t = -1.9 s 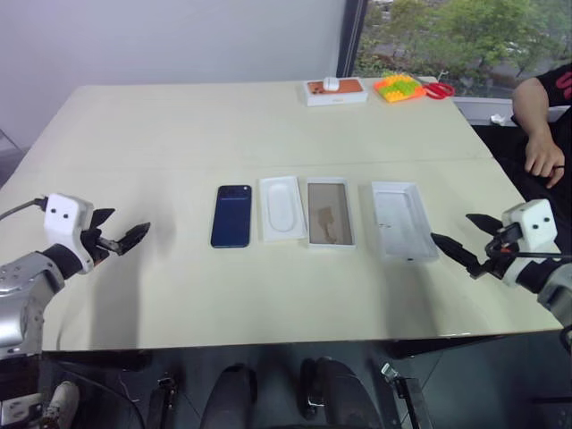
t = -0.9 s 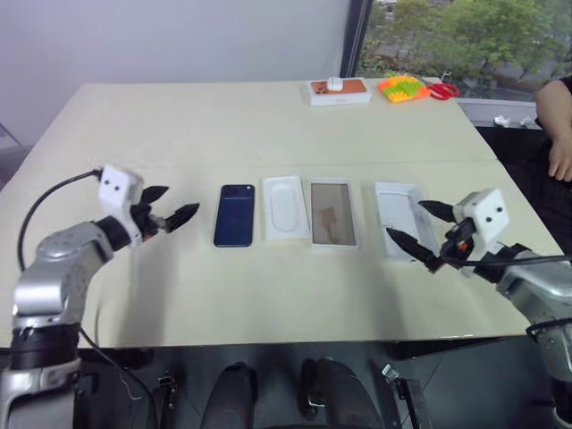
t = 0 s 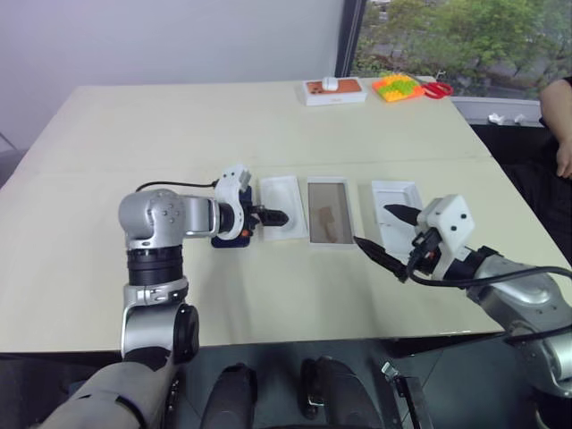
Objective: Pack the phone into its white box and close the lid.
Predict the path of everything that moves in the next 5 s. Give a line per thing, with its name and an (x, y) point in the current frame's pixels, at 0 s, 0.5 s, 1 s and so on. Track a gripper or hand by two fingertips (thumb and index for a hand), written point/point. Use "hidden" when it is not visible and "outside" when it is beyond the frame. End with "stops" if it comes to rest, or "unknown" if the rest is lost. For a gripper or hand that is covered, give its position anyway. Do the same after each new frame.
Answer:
white insert tray: (282, 208) (284, 207) (284, 201) (284, 195) (331, 195) (342, 205) (344, 207) (347, 211) (342, 210) stops
white box base with brown interior: (331, 213) (331, 213) (337, 213) (344, 213) (344, 213) (346, 213) (347, 213) (347, 213) (342, 212) stops
left gripper: (289, 219)/(272, 217) (291, 214)/(270, 217) (282, 211)/(269, 214) (272, 208)/(269, 210) (315, 208)/(312, 210) (328, 210)/(326, 216) (332, 207)/(329, 217) (342, 214)/(325, 221) (296, 160)/(284, 164) (276, 214)/(262, 194) (268, 250)/(256, 219)
right gripper: (353, 237)/(383, 206) (359, 231)/(391, 200) (355, 233)/(386, 201) (350, 234)/(381, 202) (360, 233)/(390, 201) (371, 241)/(402, 210) (373, 247)/(404, 216) (373, 248)/(403, 218) (378, 227)/(399, 211) (360, 225)/(371, 213) (349, 222)/(355, 214)
human hand on the left: (570, 163)/(568, 179) (570, 163)/(569, 179) (570, 165)/(567, 181) (570, 168)/(565, 182) (570, 167)/(563, 180) (570, 168)/(564, 181) (570, 173)/(567, 187) (570, 175)/(568, 189) (570, 173)/(564, 188) stops

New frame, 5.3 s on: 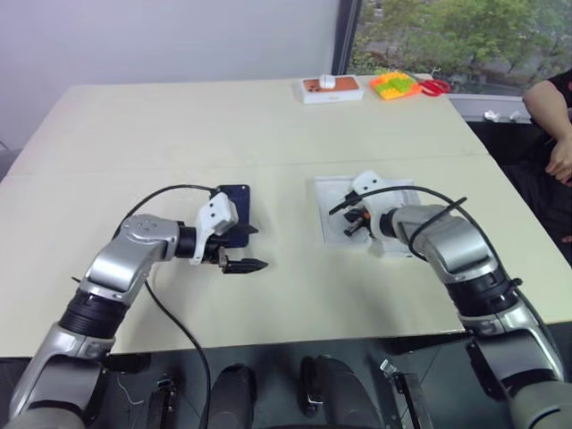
white insert tray: (340, 209) (341, 206) (342, 203) (341, 204) (339, 204) (346, 205) (340, 226) (332, 241) stops
white box base with brown interior: (340, 211) (341, 208) (342, 205) (341, 206) (339, 206) (346, 207) (340, 228) (332, 242) stops
left gripper: (268, 265)/(259, 231) (274, 268)/(263, 234) (282, 271)/(270, 237) (275, 267)/(264, 234) (269, 262)/(257, 230) (266, 262)/(255, 230) (264, 260)/(251, 228) (251, 244)/(234, 216) (227, 224)/(214, 210) (207, 207)/(200, 213) (216, 201)/(203, 220)
right gripper: (347, 219)/(350, 213) (342, 205)/(345, 200) (336, 189)/(340, 185) (336, 214)/(343, 204) (335, 239)/(344, 223) (339, 247)/(345, 236) (338, 266)/(341, 262) (326, 274)/(330, 252) (302, 249)/(305, 228) (275, 223)/(277, 218) (259, 232)/(261, 227)
human hand on the left: (570, 171)/(559, 183) (570, 170)/(559, 183) (570, 170)/(559, 182) (570, 172)/(560, 185) (570, 175)/(560, 188) (570, 172)/(559, 185) (567, 165)/(554, 176) (565, 160)/(550, 171) (566, 163)/(552, 175) (569, 168)/(557, 183) (569, 170)/(556, 184)
human hand on the right: (562, 240)/(570, 249) (559, 239)/(570, 249) (558, 238)/(570, 248) outside outside outside (549, 228)/(563, 235) (537, 218)/(553, 222) (544, 225)/(559, 231) (557, 239)/(570, 247) (560, 242)/(570, 250)

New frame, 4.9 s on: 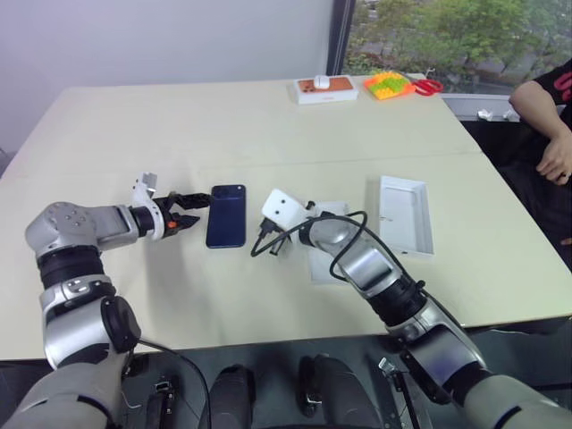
dark blue phone: (228, 216) (229, 216) (226, 215) (225, 215) (227, 214) (244, 209) (292, 205) (326, 216) (333, 229) (336, 241) (334, 242)
left gripper: (213, 198)/(200, 218) (227, 211)/(213, 230) (235, 214)/(217, 232) (231, 229)/(223, 233) (226, 228)/(222, 231) (241, 224)/(237, 228) (287, 222)/(283, 226) (321, 230)/(317, 234) (330, 241)/(326, 245) (337, 251)/(330, 256) (343, 242)/(323, 253)
right gripper: (262, 231)/(265, 226) (246, 236)/(248, 231) (243, 239)/(246, 234) (250, 243)/(253, 239) (266, 241)/(269, 237) (288, 238)/(291, 234) (323, 236)/(325, 234) (348, 244)/(350, 241) (360, 247)/(362, 244) stops
human hand on the left: (569, 170)/(557, 184) (568, 170)/(555, 183) (568, 168)/(554, 181) (566, 166)/(552, 180) (566, 166)/(552, 180) (566, 166)/(553, 180) (569, 167)/(556, 181) (570, 171)/(559, 184) (570, 175)/(563, 186) (570, 170)/(563, 181) (558, 152)/(546, 159)
human hand on the right: (561, 242)/(570, 250) (556, 240)/(570, 248) (551, 236)/(568, 242) (550, 235)/(568, 240) (550, 235)/(568, 240) (550, 234)/(568, 240) (552, 236)/(569, 243) (555, 239)/(570, 246) (559, 244)/(570, 251) outside (550, 216)/(561, 228)

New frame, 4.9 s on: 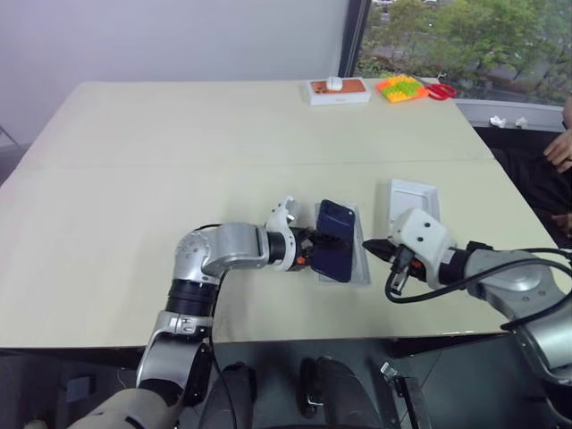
left gripper: (344, 243)/(324, 256) (336, 235)/(319, 244) (299, 219)/(286, 223) (256, 259)/(246, 236) (260, 278)/(256, 248) (264, 279)/(261, 247) (267, 279)/(265, 247) (271, 281)/(268, 248) (272, 280)/(270, 246) (274, 276)/(271, 243) (279, 271)/(277, 238)
right gripper: (362, 245)/(364, 242) (360, 247)/(362, 244) (358, 243)/(360, 240) (306, 240)/(308, 237) (315, 256)/(317, 253) (329, 266)/(332, 262) (343, 275)/(346, 271) (355, 282)/(357, 279) (355, 279)/(357, 275) (360, 268)/(364, 261) (371, 246)/(376, 243)
human hand on the left: (569, 163)/(557, 172) (514, 112)/(503, 111) (463, 113)/(454, 102) (487, 114)/(476, 92) outside outside outside outside outside outside outside

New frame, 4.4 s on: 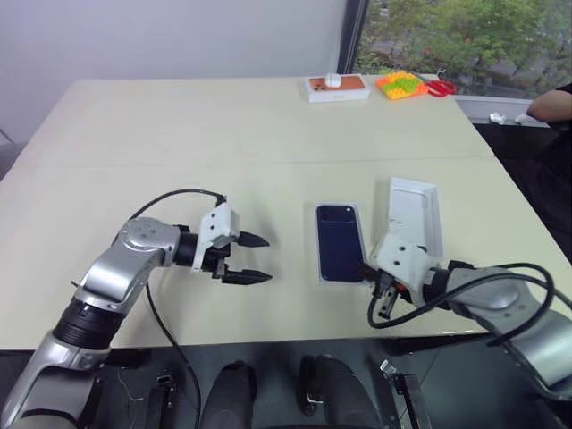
white box lid with blue phone picture: (415, 219) (414, 218) (413, 217) (411, 216) (409, 215) (406, 214) (406, 214) (364, 167) (334, 185) (309, 222) (312, 237)
left gripper: (273, 277)/(270, 244) (278, 272)/(275, 239) (283, 267)/(281, 234) (288, 265)/(285, 232) (289, 267)/(286, 233) (290, 268)/(287, 235) (291, 267)/(288, 233) (271, 240)/(263, 211) (273, 236)/(265, 207) (282, 238)/(275, 208) (302, 251)/(295, 219)
right gripper: (358, 273)/(362, 265) (369, 251)/(374, 246) (379, 229)/(385, 228) (386, 209)/(394, 213) (379, 206)/(390, 209) (372, 202)/(385, 206) (375, 215)/(382, 215) (339, 176)/(344, 179) (319, 173)/(327, 183) (306, 182)/(318, 200) (329, 194)/(345, 211)

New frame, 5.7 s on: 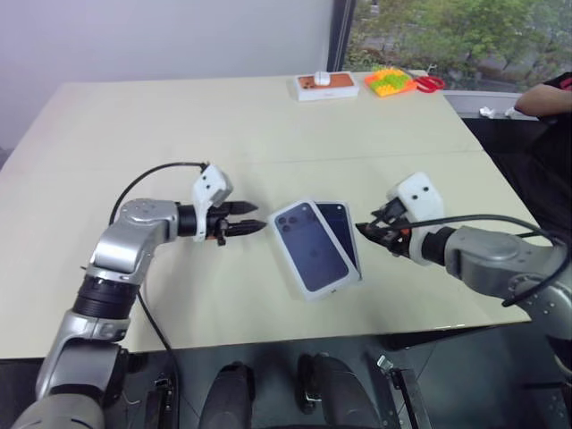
white box lid with blue phone picture: (313, 248) (318, 246) (326, 242) (335, 236) (336, 236) (338, 235) (340, 237) (336, 238) (337, 239) stops
left gripper: (267, 224)/(258, 207) (275, 239)/(273, 233) (297, 245)/(295, 241) (306, 236)/(304, 234) (307, 235)/(305, 232) (308, 233)/(306, 231) (309, 233)/(307, 230) (301, 230)/(299, 228) (312, 219)/(310, 216) (334, 213)/(332, 210) (333, 218)/(332, 215)
right gripper: (355, 225)/(371, 214) (357, 237)/(361, 231) (352, 248)/(356, 242) (360, 248)/(363, 242) (361, 248)/(364, 243) (362, 246)/(365, 241) (363, 244)/(366, 238) (360, 240)/(363, 235) (355, 250)/(358, 246) (353, 267)/(356, 263) (359, 271)/(362, 267)
human hand on the right: outside outside (559, 228)/(558, 251) (556, 226)/(560, 253) (560, 230)/(562, 258) (556, 229)/(559, 254) (552, 228)/(558, 253) (538, 222)/(549, 243) (543, 230)/(556, 250) (557, 242)/(567, 261) (566, 247)/(570, 265)

